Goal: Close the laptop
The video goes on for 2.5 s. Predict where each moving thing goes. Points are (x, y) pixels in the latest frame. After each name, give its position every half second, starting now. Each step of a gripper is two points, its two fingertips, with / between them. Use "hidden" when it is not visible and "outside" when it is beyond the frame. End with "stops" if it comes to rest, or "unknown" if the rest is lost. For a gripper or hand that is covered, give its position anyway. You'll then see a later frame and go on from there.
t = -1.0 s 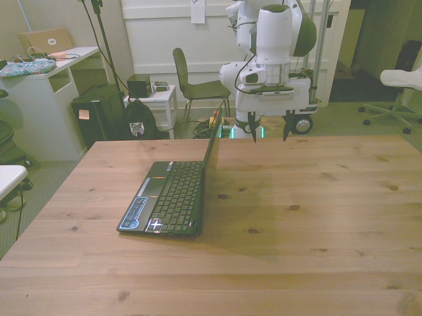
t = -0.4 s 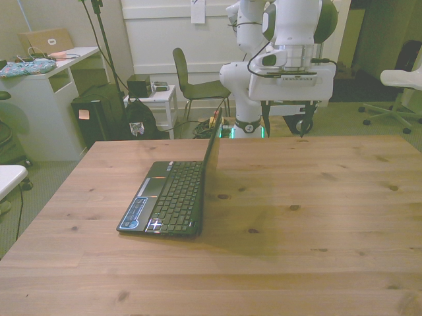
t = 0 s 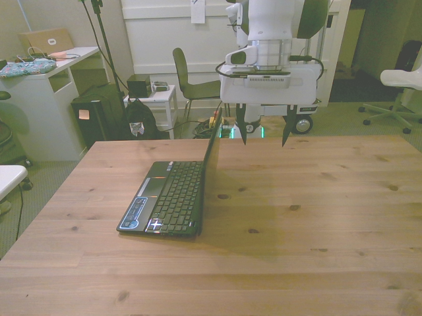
black laptop: (179, 187) (179, 187) (179, 187) (175, 190) (170, 193) (166, 196)
robot gripper: (245, 145)/(283, 147) (249, 147)/(280, 149) (247, 145)/(263, 147) (219, 154)/(230, 155) (191, 163)/(198, 163) (162, 171)/(165, 172)

